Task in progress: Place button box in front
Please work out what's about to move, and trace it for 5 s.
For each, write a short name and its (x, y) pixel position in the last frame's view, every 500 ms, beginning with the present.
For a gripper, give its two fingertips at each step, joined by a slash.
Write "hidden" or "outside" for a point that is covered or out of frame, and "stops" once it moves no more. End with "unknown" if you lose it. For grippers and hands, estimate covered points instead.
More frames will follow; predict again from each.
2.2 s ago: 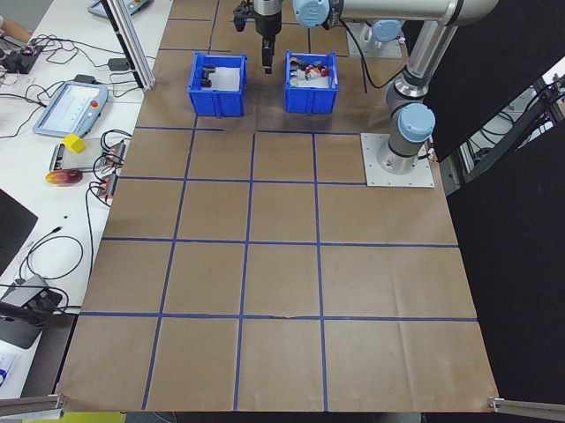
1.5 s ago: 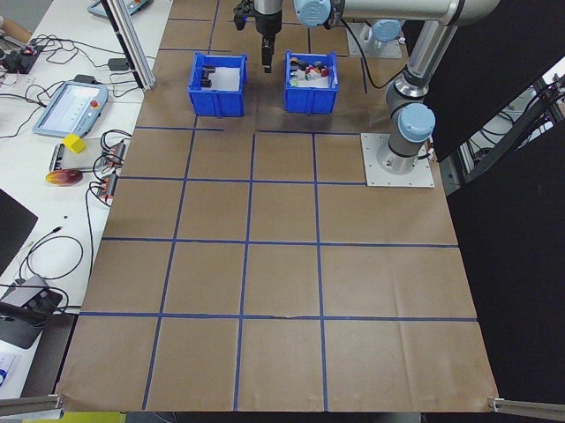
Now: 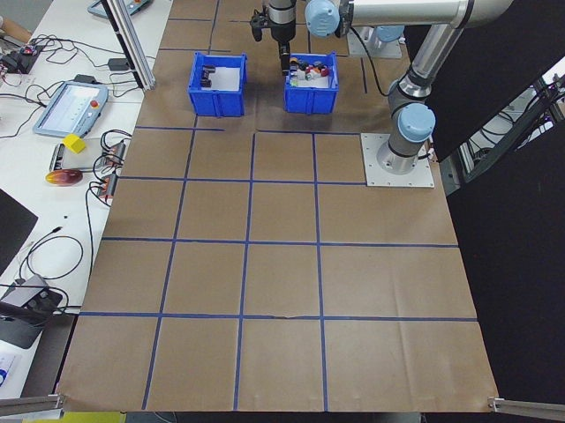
blue bin with colored buttons: (311, 83) (311, 83) (311, 83) (311, 83) (311, 83) (309, 83) (307, 82) (303, 82) (287, 82) (269, 81) (246, 74)
blue bin with black parts: (218, 85) (218, 85) (218, 85) (218, 85) (218, 85) (212, 77) (206, 68) (201, 57) (207, 30) (213, 8) (224, 7)
right gripper: (285, 75)/(284, 68) (310, 75)/(300, 69) (336, 74)/(316, 69) (348, 75)/(324, 71) (348, 77)/(325, 75) (343, 78)/(326, 76) (338, 78)/(327, 77) (331, 78)/(326, 77) (315, 77)/(310, 76) (298, 75)/(293, 74) (274, 73)/(269, 72)
left gripper: outside outside (221, 59)/(245, 60) (223, 65)/(247, 66) (229, 77)/(251, 76) (226, 69)/(243, 69) (223, 59)/(234, 60) (220, 50)/(226, 52) outside outside outside

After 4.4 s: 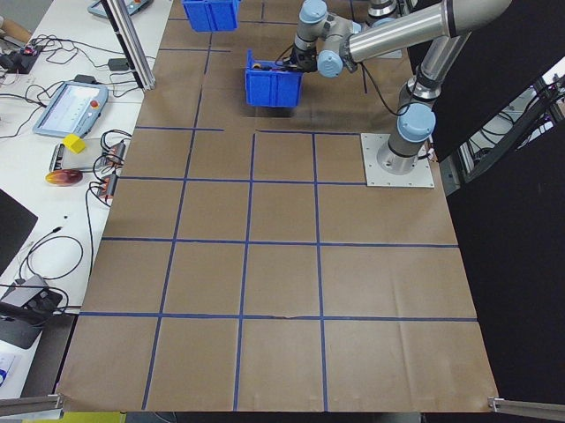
blue bin with colored buttons: (274, 82) (251, 76) (228, 69) (217, 68) (217, 73) stops
blue bin with black parts: (211, 8) (222, 7) (232, 7) (238, 6) (239, 6) (240, 6) (248, 11) (257, 15) (272, 31) (288, 50) (295, 59)
right gripper: (303, 76)/(298, 75) (279, 73)/(274, 72) (255, 71)/(250, 70) (244, 71)/(238, 70) (244, 73)/(238, 73) (244, 76)/(238, 75) (251, 75)/(237, 70) (258, 75)/(236, 65) (263, 75)/(250, 66) (269, 75)/(267, 68) (276, 75)/(276, 68)

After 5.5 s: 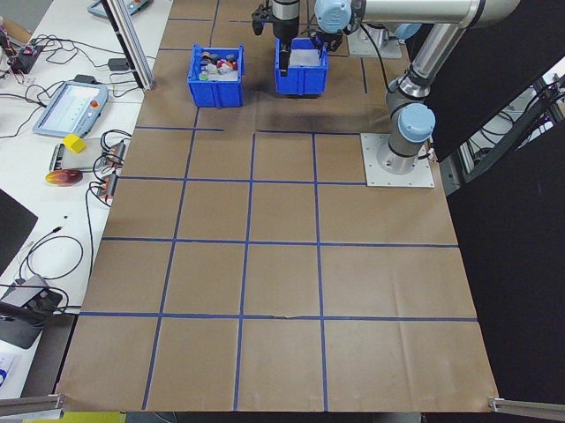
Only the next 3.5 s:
left gripper: (320, 56)/(326, 56) (315, 50)/(329, 51) (309, 44)/(332, 48) outside outside outside outside outside

